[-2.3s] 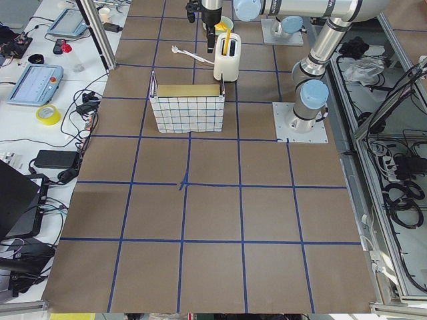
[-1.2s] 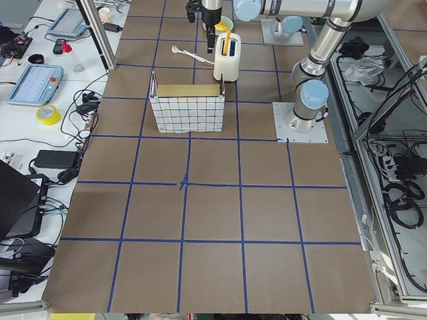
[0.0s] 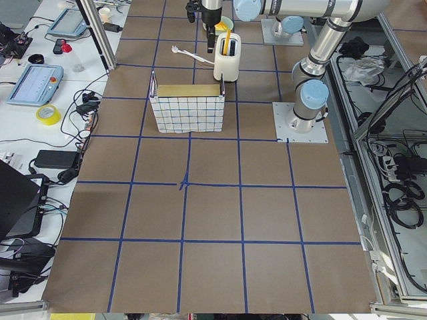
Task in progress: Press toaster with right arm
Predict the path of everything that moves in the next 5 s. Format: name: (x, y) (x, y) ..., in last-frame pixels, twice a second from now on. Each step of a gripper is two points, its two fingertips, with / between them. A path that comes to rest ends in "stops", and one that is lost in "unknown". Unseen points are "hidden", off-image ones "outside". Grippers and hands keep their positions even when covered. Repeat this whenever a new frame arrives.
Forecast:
right gripper: outside outside outside (230, 21)/(230, 20) (229, 25)/(229, 24) (228, 29)/(228, 28) (231, 32)/(231, 30) (231, 35)/(231, 33) (230, 37)/(230, 36) (229, 40)/(229, 39) (229, 42)/(229, 41)

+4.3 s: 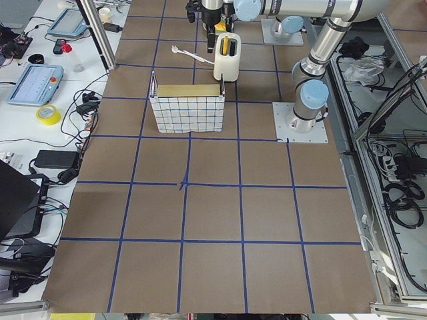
right gripper: (229, 39)/(229, 38) (229, 41)/(229, 40) (228, 40)/(228, 39) (226, 32)/(226, 31) (223, 24)/(223, 22) outside outside outside outside outside outside

